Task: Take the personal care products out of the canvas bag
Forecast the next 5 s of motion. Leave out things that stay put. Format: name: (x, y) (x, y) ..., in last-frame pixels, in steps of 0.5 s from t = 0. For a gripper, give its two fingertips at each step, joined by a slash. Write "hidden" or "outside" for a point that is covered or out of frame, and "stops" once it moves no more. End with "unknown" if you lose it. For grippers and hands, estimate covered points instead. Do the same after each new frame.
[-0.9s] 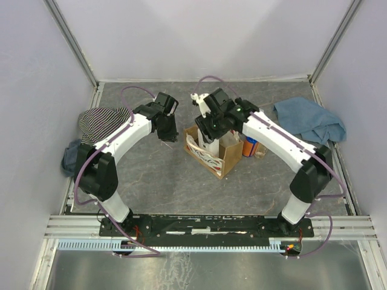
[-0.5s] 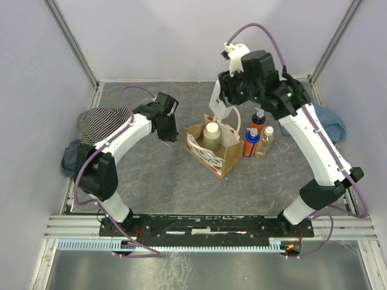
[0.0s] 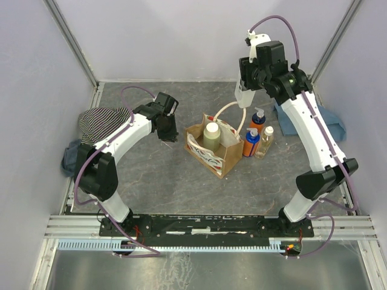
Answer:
white rectangular bottle: (245, 91) (244, 110) (245, 125) stops
green bottle with cream cap: (212, 138) (212, 138) (212, 138) (212, 138) (212, 138) (212, 138) (212, 138) (212, 138) (212, 138) (212, 138) (219, 124)
robot's left gripper: (175, 140)/(177, 140) (175, 140)/(177, 140) (175, 141)/(177, 140) (175, 141)/(177, 140) (175, 141)/(177, 140) (175, 141)/(178, 140) (177, 139)/(179, 139) (180, 128)/(187, 126) (186, 130)/(194, 127) (191, 136)/(194, 135) (191, 135)/(191, 135)
robot's right gripper: (242, 81)/(254, 78) (240, 100)/(252, 97) (240, 116)/(250, 114) (236, 115)/(253, 112) (237, 107)/(255, 105) (211, 119)/(226, 113) (204, 135)/(220, 128) (206, 137)/(222, 131) (206, 138)/(222, 132) (206, 137)/(220, 132) (207, 129)/(222, 123)

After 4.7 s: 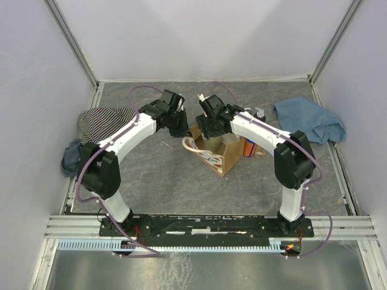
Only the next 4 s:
green bottle with cream cap: (212, 138) (225, 111) (240, 101) (245, 116) (232, 128) (228, 136) (228, 139) stops
brown canvas bag with handles: (215, 147) (210, 143) (198, 137) (185, 131) (186, 132) stops
robot's left gripper: (191, 136)/(191, 136) (188, 133)/(188, 133) (171, 128)/(171, 128) (160, 130)/(160, 130) (161, 131)/(161, 131) (161, 131)/(161, 131) (162, 132)/(162, 132) (162, 132)/(163, 132) (153, 127)/(165, 122)
robot's right gripper: (206, 137)/(220, 132) (208, 103)/(225, 97) (242, 99)/(262, 93) (240, 115)/(257, 109) (225, 127)/(240, 122) (221, 134)/(235, 129) (221, 139)/(235, 134) (216, 131)/(235, 125) (218, 115)/(239, 107)

